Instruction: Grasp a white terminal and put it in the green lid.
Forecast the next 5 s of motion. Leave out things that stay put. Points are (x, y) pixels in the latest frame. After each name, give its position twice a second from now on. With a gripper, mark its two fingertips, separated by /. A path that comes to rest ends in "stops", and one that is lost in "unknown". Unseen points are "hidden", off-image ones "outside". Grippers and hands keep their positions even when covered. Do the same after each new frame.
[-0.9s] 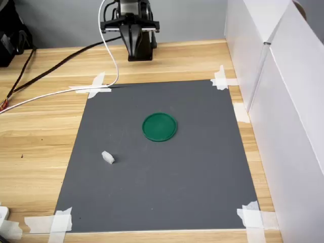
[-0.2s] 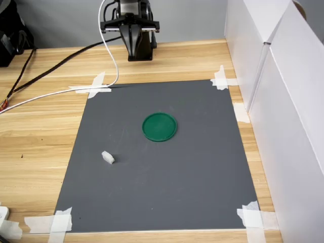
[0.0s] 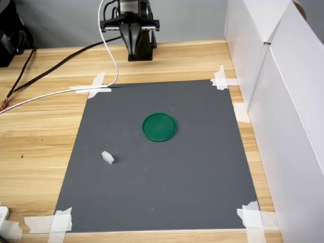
gripper: (134, 58)/(134, 58) (131, 55)/(131, 55) (126, 70)/(126, 70) (116, 88)/(116, 88) (90, 107)/(90, 107) (84, 119)/(84, 119) (80, 133)/(79, 133) (104, 128)/(77, 147) (113, 122)/(87, 146) (115, 137)/(91, 161) (119, 142)/(96, 166)

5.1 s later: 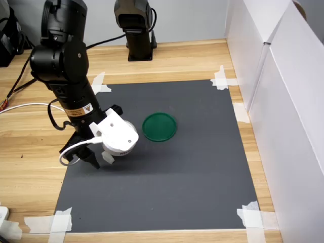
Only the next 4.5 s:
white terminal: (108, 157) (108, 157) (116, 151) (135, 134) (154, 117) (154, 113) (162, 119) stops
gripper: (118, 143)/(96, 166) (118, 148)/(98, 168) (114, 153)/(105, 163) (116, 146)/(112, 149) (154, 116)/(151, 119) (154, 113)/(152, 116) (162, 117)/(160, 122) (165, 109)/(156, 126) (171, 70)/(165, 72) (137, 10)/(137, 10)

